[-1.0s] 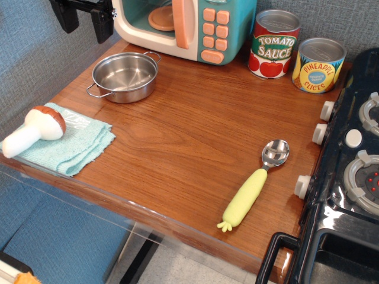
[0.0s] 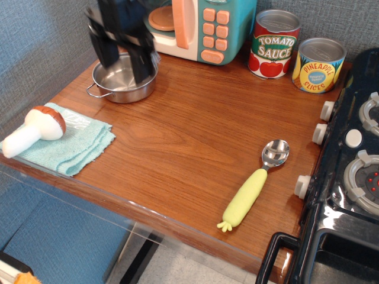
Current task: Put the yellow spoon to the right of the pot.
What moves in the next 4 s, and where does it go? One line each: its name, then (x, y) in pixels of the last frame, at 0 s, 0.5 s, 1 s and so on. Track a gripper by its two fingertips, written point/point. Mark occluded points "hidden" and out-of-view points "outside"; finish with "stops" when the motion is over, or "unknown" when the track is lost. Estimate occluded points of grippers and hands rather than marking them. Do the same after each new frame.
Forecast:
spoon with yellow handle: (254, 184) (254, 184) (254, 184) (254, 184) (252, 183) (223, 119) (220, 78) (210, 85) (200, 93)
black robot gripper: (107, 67)/(139, 83) (156, 140)/(189, 168) (196, 182)/(233, 218) (216, 195)/(251, 227) (231, 196)/(252, 213) (204, 130)/(227, 140) (202, 88)/(222, 96) (187, 93)/(211, 104) (172, 99)/(201, 111)

